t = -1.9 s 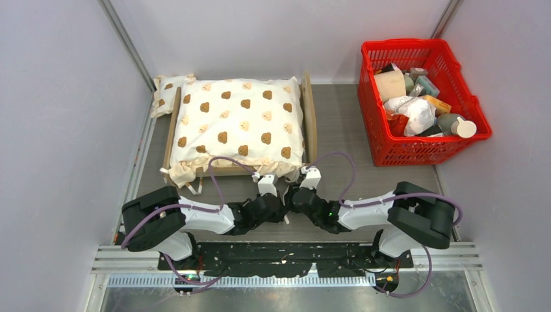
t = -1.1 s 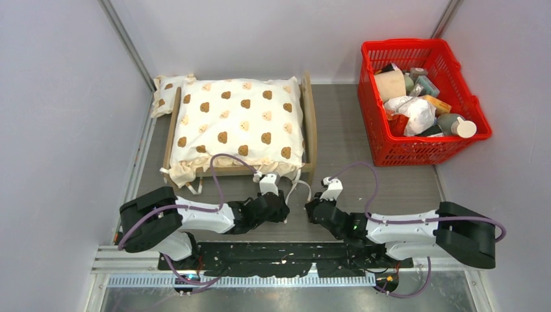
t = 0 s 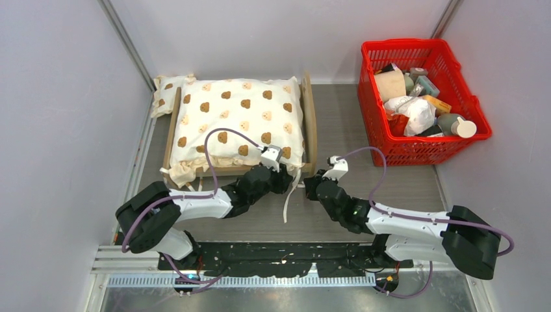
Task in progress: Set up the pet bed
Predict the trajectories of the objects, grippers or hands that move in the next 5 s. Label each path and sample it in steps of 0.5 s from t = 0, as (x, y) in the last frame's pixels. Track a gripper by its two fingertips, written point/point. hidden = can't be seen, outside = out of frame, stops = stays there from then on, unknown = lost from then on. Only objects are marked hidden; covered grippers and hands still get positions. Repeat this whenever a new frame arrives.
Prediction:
robot's left gripper: (284, 173)/(292, 176) (283, 173)/(289, 175) (271, 183)/(277, 184) (263, 189)/(269, 189) (263, 187)/(269, 186) (273, 178)/(278, 179) (282, 172)/(285, 172) (273, 187)/(280, 189) (290, 181)/(297, 186) (298, 181)/(302, 185) (302, 184)/(302, 184)
robot's right gripper: (306, 180)/(306, 180) (301, 173)/(301, 173) (294, 175)/(294, 175) (295, 174)/(295, 174) (288, 177)/(288, 177) (294, 178)/(294, 178) (297, 177)/(298, 177) (304, 176)/(304, 176) (304, 180)/(304, 181) stops

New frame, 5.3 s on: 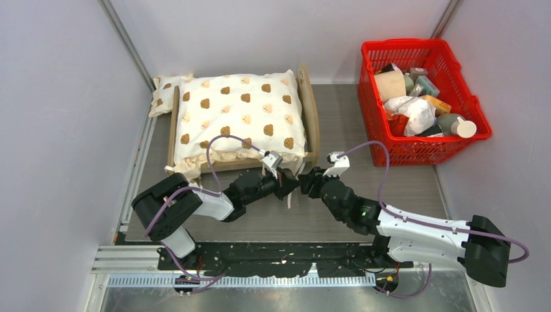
robot's left gripper: (300, 181)/(300, 181) (297, 179)/(297, 179) (295, 178)/(295, 178) (295, 178)/(295, 178) (292, 176)/(295, 178) (273, 167)/(282, 170) (265, 168)/(274, 170) (260, 167)/(270, 169) (254, 168)/(265, 170) (258, 173)/(267, 174) (267, 173)/(276, 175)
robot's right gripper: (300, 175)/(310, 175) (296, 185)/(305, 176) (300, 177)/(301, 176) (299, 180)/(306, 172) (300, 177)/(300, 177) (305, 189)/(305, 188) (304, 184)/(304, 184) (304, 181)/(304, 181) (302, 179)/(302, 179) (301, 173)/(301, 173) (300, 172)/(300, 172)

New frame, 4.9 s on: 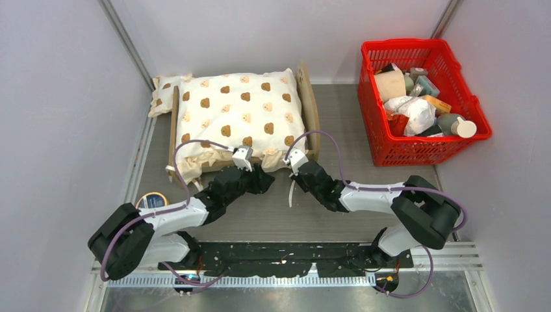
robot's left gripper: (264, 175)/(273, 177) (269, 175)/(278, 177) (279, 166)/(290, 171) (289, 165)/(290, 165) (287, 146)/(287, 147) (274, 149)/(288, 152) (289, 153)/(300, 154) (293, 157)/(302, 158) (299, 155)/(301, 156) (301, 153)/(301, 153) (303, 148)/(303, 148)
robot's right gripper: (301, 174)/(301, 173) (296, 168)/(296, 167) (298, 168)/(298, 168) (297, 169)/(297, 169) (296, 170)/(296, 170) (293, 168)/(293, 167) (294, 167)/(294, 167) (294, 168)/(294, 168) (294, 168)/(294, 168) (295, 183)/(305, 174) (294, 192)/(303, 189)

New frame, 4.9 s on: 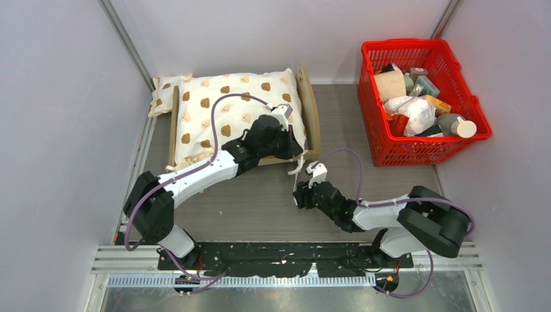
robot's left gripper: (302, 150)/(302, 150) (304, 127)/(304, 127) (300, 116)/(300, 116) (300, 108)/(300, 108) (301, 119)/(301, 119) (297, 117)/(297, 117) (286, 106)/(286, 106) (284, 108)/(284, 108) (269, 165)/(281, 173) (189, 169)/(205, 165) (184, 187)/(198, 179)
robot's right gripper: (294, 193)/(305, 188) (307, 187)/(308, 187) (330, 186)/(330, 186) (321, 185)/(328, 185) (301, 183)/(315, 175) (319, 174)/(319, 174) (325, 179)/(325, 179) (325, 180)/(325, 180) (327, 161)/(343, 164) (291, 167)/(308, 161) (277, 169)/(293, 162)

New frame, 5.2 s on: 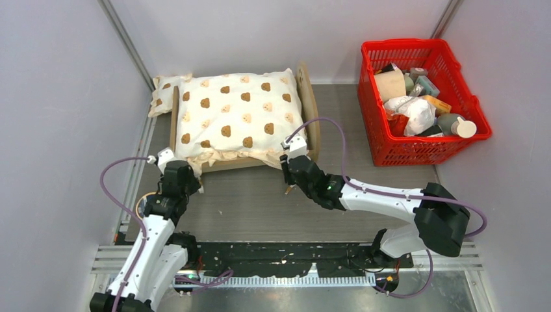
robot's left gripper: (187, 183)/(193, 179) (177, 175)/(177, 175) (160, 167)/(160, 167) (181, 187)/(194, 178) (184, 174)/(184, 174) (169, 166)/(169, 166) (163, 165)/(163, 165) (158, 165)/(166, 160) (218, 173)/(228, 173) (224, 169)/(224, 169) (221, 155)/(221, 155)
robot's right gripper: (284, 166)/(289, 164) (296, 156)/(296, 156) (296, 158)/(297, 158) (293, 160)/(293, 160) (294, 158)/(294, 158) (301, 154)/(302, 154) (301, 150)/(301, 150) (302, 154)/(312, 151) (269, 181)/(274, 168) (268, 172)/(270, 164) (265, 175)/(268, 163)

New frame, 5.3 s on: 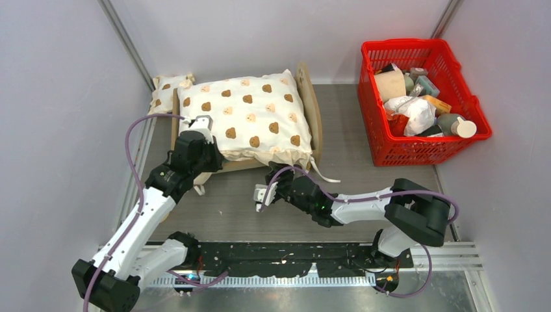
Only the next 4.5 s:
robot's left gripper: (223, 157)/(223, 157) (220, 158)/(220, 158) (215, 155)/(215, 155) (188, 173)/(202, 170) (183, 187)/(198, 181) (178, 178)/(178, 178) (169, 175)/(169, 175) (167, 177)/(167, 177) (153, 184)/(170, 173) (160, 141)/(179, 135)
robot's right gripper: (266, 176)/(269, 162) (276, 162)/(276, 162) (285, 152)/(285, 152) (284, 167)/(292, 155) (283, 160)/(295, 150) (268, 170)/(277, 159) (244, 185)/(247, 172) (253, 171)/(254, 171) (260, 183)/(271, 167) (297, 160)/(316, 150)

